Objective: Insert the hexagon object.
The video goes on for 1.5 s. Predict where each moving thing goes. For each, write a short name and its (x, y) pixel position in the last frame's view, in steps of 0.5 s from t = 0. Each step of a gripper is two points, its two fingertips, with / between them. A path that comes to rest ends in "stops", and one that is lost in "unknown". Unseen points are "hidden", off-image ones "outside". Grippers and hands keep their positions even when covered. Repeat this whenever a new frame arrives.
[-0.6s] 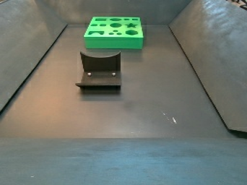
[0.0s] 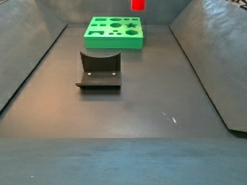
red hexagonal peg: (138, 1) (136, 9) (133, 16) (130, 24)
robot gripper: outside (129, 7)/(143, 8) (126, 13)/(141, 14) (123, 23)/(137, 25)

